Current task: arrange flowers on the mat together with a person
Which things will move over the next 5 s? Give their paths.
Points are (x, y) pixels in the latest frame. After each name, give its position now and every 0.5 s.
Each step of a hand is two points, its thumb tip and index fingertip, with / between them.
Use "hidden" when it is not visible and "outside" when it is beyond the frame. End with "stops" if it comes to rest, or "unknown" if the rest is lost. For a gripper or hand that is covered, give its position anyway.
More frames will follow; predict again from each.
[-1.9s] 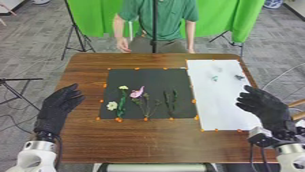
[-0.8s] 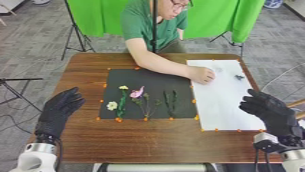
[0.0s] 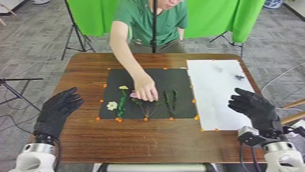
right black-gloved robot hand: (235, 89)/(231, 97) (233, 85)/(229, 92) (227, 81)/(223, 89) (234, 83)/(233, 76) (242, 83)/(246, 71) (236, 83)/(239, 71) (237, 82)/(238, 75) (214, 80)/(213, 74) (191, 81)/(189, 75) (179, 83)/(176, 77) (169, 86)/(165, 79)
human hand on the left: (153, 95)/(157, 99) (130, 48)/(129, 54) (142, 50)/(141, 53) (151, 49)/(151, 53) stops

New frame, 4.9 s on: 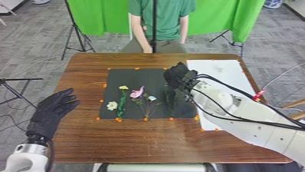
pale grey-green flower: (218, 70) (218, 70) (218, 70) (218, 70) (218, 70) (218, 70) (218, 70) (211, 73) (191, 89) (182, 102) (182, 103)
right black-gloved robot hand: (169, 86)/(165, 79) (169, 86)/(166, 78) (169, 86)/(166, 76) (173, 71)/(170, 63) (180, 75)/(176, 70) (217, 82)/(212, 85) (237, 85)/(232, 93) (234, 84)/(230, 92) (232, 84)/(227, 92) (227, 85)/(223, 93) (224, 84)/(220, 91)
human hand on the left: (152, 49)/(151, 53) (152, 49)/(151, 53) (152, 49)/(151, 53) (152, 49)/(151, 53) (158, 49)/(158, 53) (191, 52)/(194, 55) (214, 60)/(218, 62) (211, 72)/(215, 74) (191, 86)/(194, 89) (199, 72)/(203, 77) (184, 49)/(186, 54)

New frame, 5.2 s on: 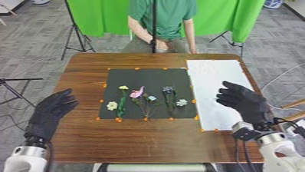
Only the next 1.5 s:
left black-gloved robot hand: (71, 89)/(75, 97) (70, 88)/(74, 95) (69, 86)/(73, 94) (71, 83)/(74, 90)
human hand on the left: (166, 45)/(167, 49) (155, 48)/(154, 52) (152, 49)/(151, 53) (152, 49)/(151, 53)
human hand on the right: (191, 51)/(194, 54) (166, 50)/(167, 54) (160, 50)/(161, 54) (159, 50)/(160, 54)

